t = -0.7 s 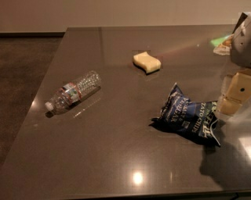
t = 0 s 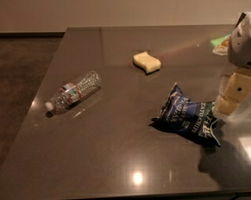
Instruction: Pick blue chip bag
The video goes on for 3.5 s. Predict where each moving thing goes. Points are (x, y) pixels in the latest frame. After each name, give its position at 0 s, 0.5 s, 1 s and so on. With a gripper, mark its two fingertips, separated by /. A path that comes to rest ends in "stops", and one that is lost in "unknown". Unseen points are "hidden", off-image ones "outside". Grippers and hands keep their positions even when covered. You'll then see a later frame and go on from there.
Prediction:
blue chip bag: (189, 117) (189, 117) (189, 117) (189, 117) (189, 114) (188, 109) (189, 97) (190, 88)
robot gripper: (218, 117)/(214, 52) (211, 124)/(208, 63) (204, 132)/(201, 74) (199, 138)/(196, 84) (195, 132)/(193, 93) (192, 121)/(191, 98) (193, 108)/(193, 86) (194, 98)/(194, 75)

